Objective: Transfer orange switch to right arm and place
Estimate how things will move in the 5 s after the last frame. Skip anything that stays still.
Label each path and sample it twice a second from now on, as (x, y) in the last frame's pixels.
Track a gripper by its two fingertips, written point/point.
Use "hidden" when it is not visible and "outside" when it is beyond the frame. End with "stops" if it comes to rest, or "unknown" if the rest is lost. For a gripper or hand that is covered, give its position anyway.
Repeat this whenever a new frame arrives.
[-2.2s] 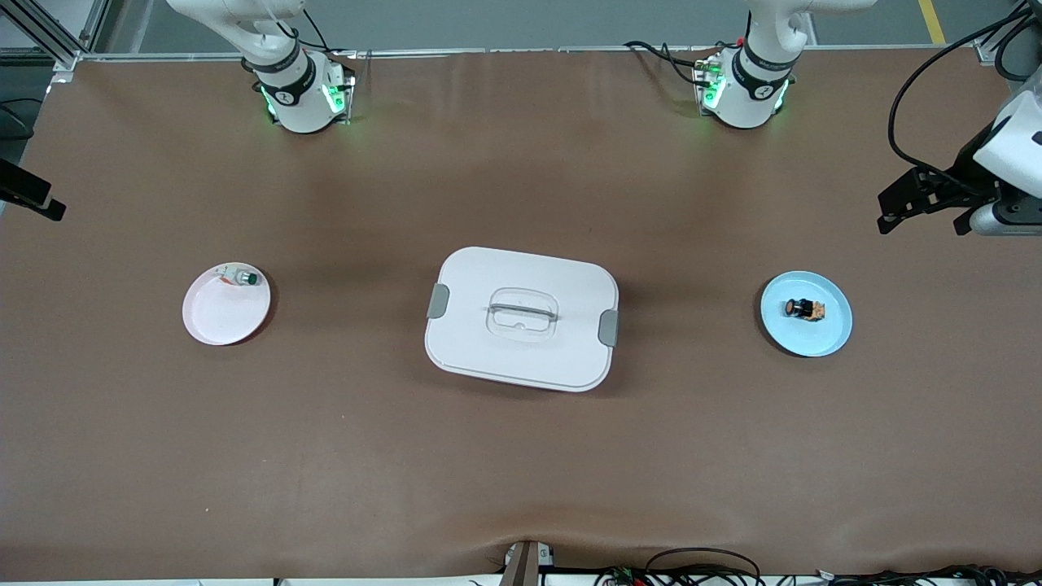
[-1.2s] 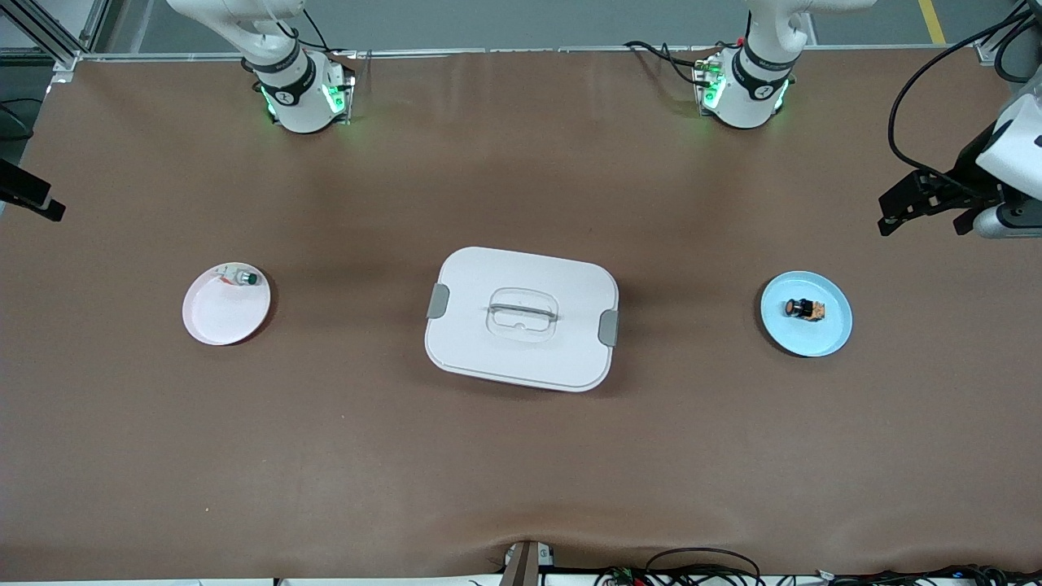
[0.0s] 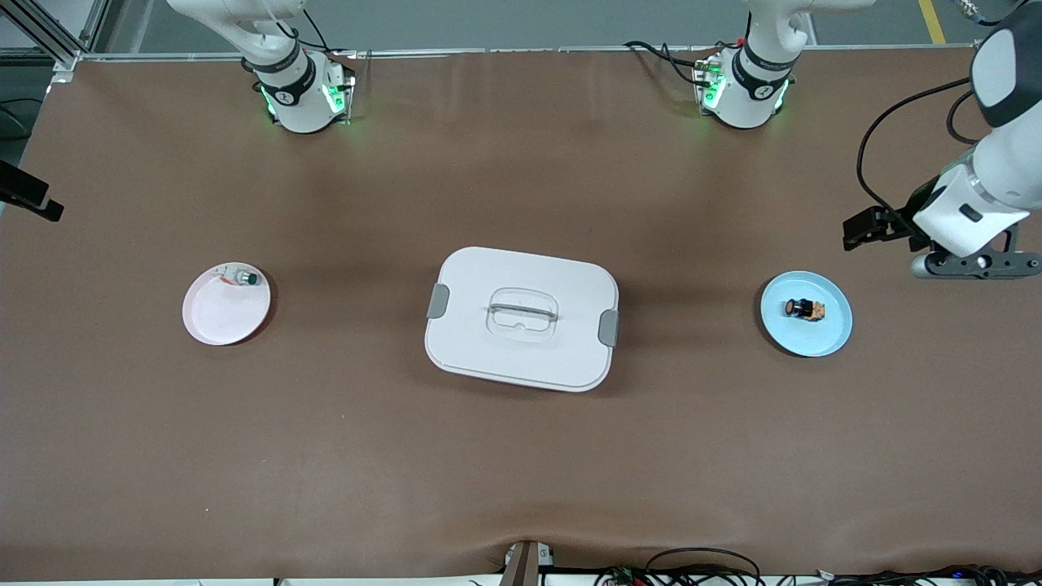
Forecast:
robot's left gripper: (848, 245)/(909, 245) (824, 261)/(879, 264) (824, 273)/(876, 278) (822, 283)/(870, 292) (812, 292)/(859, 301) (804, 305)/(849, 313) (797, 308)/(840, 316) (791, 305)/(834, 314) stops

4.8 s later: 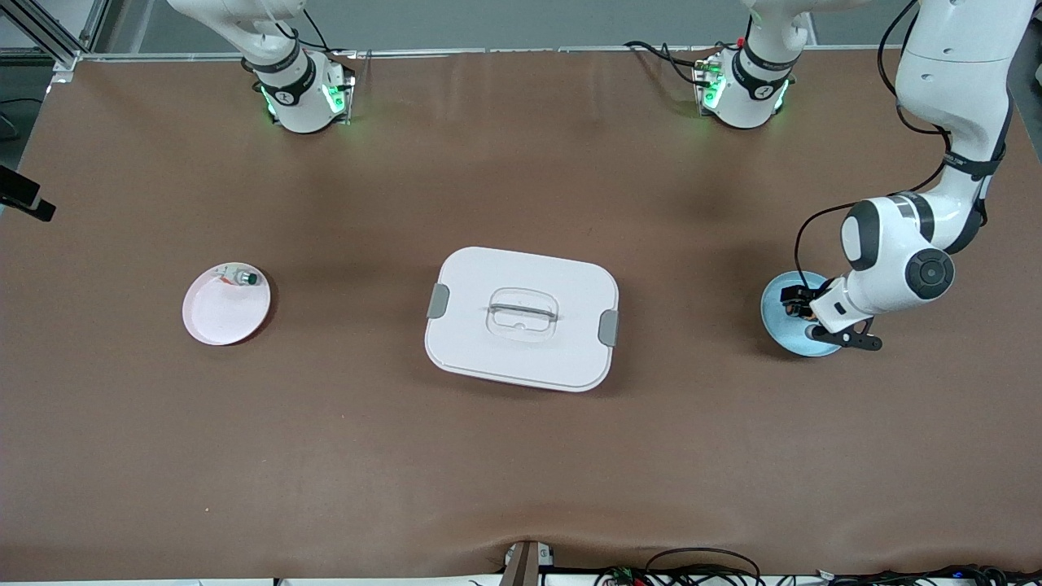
orange and black switch: (804, 309) (804, 309) (804, 309) (804, 309) (809, 308) (817, 295) (796, 272) (750, 248) (721, 226) (673, 203) (615, 191)
robot's left gripper: (787, 302)/(828, 310) (787, 302)/(826, 309) (790, 304)/(821, 308) (790, 305)/(821, 309) (796, 306)/(828, 310) (804, 294)/(837, 296) (784, 272)/(818, 271) (737, 250)/(772, 242) (709, 233)/(742, 216) (662, 212)/(691, 190) (597, 198)/(622, 170)

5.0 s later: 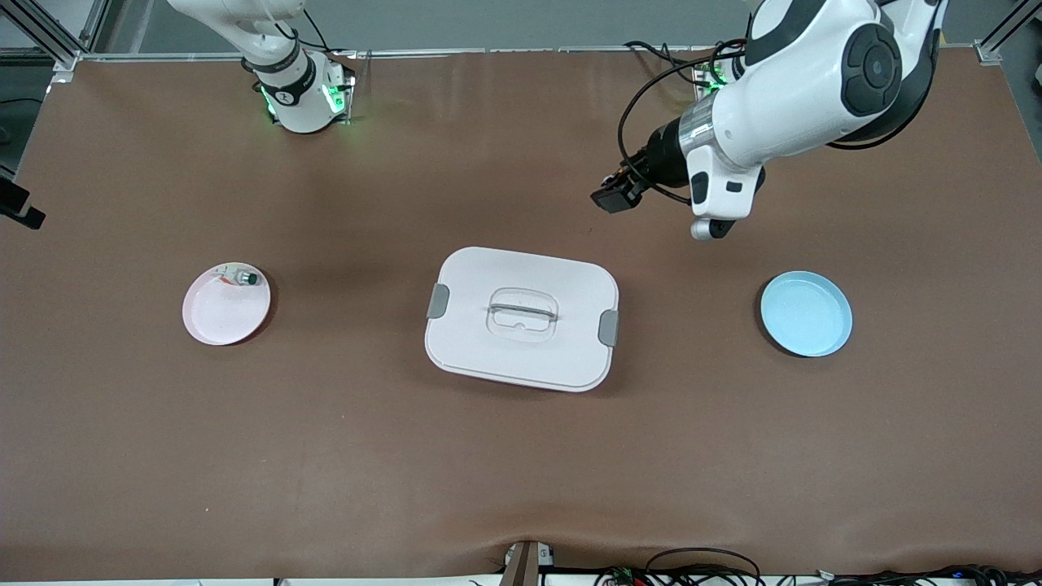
orange and black switch: (614, 190) (559, 189) (466, 190) (450, 193) (435, 196) stops
robot's left gripper: (596, 199)/(621, 170) (540, 211)/(555, 175) (450, 217)/(460, 180) (407, 191)/(420, 157) (416, 222)/(421, 183) stops
robot's right gripper: outside/(38, 222) outside/(48, 222) (33, 217)/(82, 219) (113, 203)/(146, 194) (205, 205)/(232, 188) (279, 194)/(301, 173) (350, 201)/(378, 181) (385, 193)/(414, 181) (403, 200)/(435, 189) (403, 201)/(436, 189) (410, 204)/(445, 192)

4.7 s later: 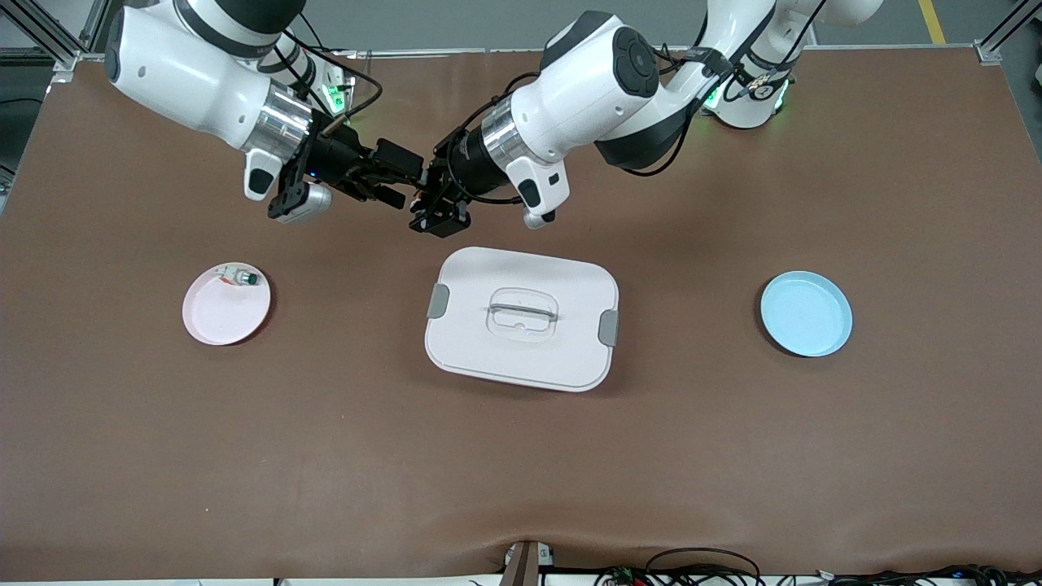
orange and black switch: (427, 195) (427, 195) (427, 197) (427, 199) (426, 209) (416, 230) (370, 247) (306, 257) (253, 261) (232, 267) (214, 278)
robot's left gripper: (414, 225)/(418, 186) (414, 225)/(418, 185) (414, 225)/(418, 185) (415, 225)/(419, 185) (418, 229)/(424, 178) (419, 229)/(425, 176) (432, 223)/(440, 172) (482, 223)/(495, 180) (536, 232)/(559, 198) (589, 237)/(619, 210) (637, 234)/(674, 211)
robot's right gripper: (406, 203)/(440, 190) (416, 203)/(450, 191) (429, 203)/(448, 196) (432, 203)/(447, 198) (434, 205)/(447, 200) (423, 218)/(437, 211) (368, 240)/(383, 228) (299, 255)/(313, 240) (237, 264)/(248, 247) (218, 271)/(227, 255) (197, 288)/(203, 271)

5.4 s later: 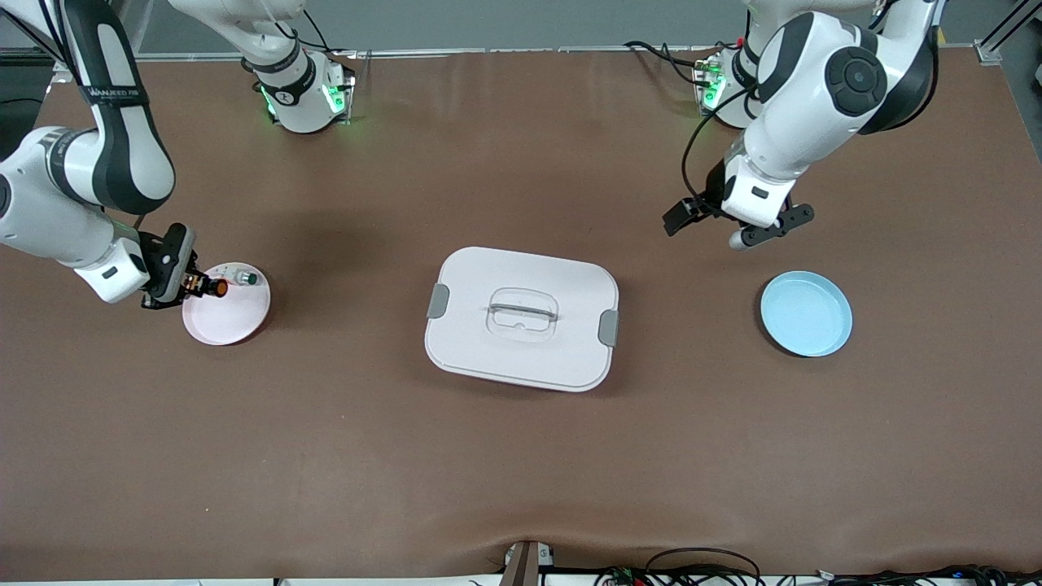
orange and black switch: (208, 286) (212, 296) (212, 301) (218, 305) stops
robot's left gripper: (670, 231)/(712, 214) (708, 238)/(754, 228) (761, 246)/(811, 240) (820, 242)/(875, 237) (845, 255)/(902, 250) (847, 258)/(904, 253) (852, 260)/(911, 256) (852, 262)/(911, 258) (861, 229)/(923, 226) (871, 180)/(934, 176) (883, 183)/(950, 178)
robot's right gripper: (196, 294)/(201, 278) (200, 303)/(204, 288) (199, 310)/(203, 295) (206, 312)/(211, 298) (209, 315)/(214, 301) (197, 330)/(210, 293) (193, 325)/(208, 284) (172, 305)/(197, 266) (149, 275)/(182, 239) (129, 245)/(167, 213) (132, 235)/(184, 213)

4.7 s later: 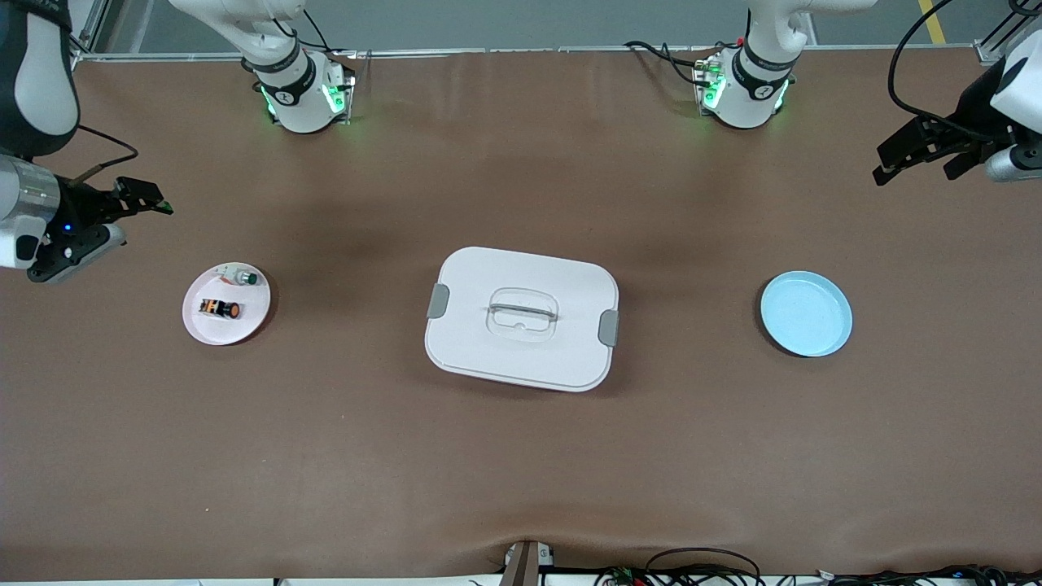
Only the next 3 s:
robot's right gripper: (124, 238)/(167, 209) (133, 235)/(190, 218) (74, 235)/(138, 224) (23, 229)/(94, 226) (21, 219)/(91, 219) (8, 207)/(73, 209) (21, 204)/(86, 204)

